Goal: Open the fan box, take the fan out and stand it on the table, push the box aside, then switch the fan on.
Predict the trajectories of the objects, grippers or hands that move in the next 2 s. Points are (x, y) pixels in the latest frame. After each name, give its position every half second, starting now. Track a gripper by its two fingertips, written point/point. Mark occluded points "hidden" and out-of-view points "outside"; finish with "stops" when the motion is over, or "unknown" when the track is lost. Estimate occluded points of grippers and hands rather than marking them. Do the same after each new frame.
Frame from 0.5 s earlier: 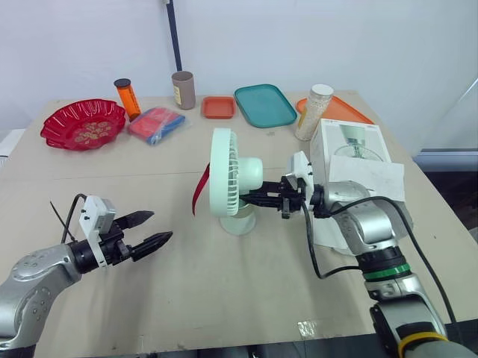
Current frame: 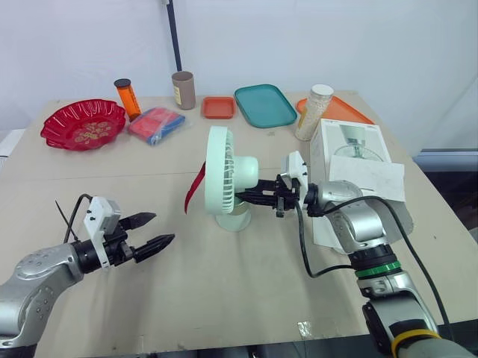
left gripper: (156, 215)/(175, 235) (158, 215)/(177, 234) (167, 206)/(185, 230) (156, 194)/(175, 216) (149, 187)/(170, 208)
right gripper: (237, 183)/(235, 195) (240, 175)/(232, 209) (255, 175)/(247, 210) (283, 172)/(269, 202) (300, 170)/(282, 198)

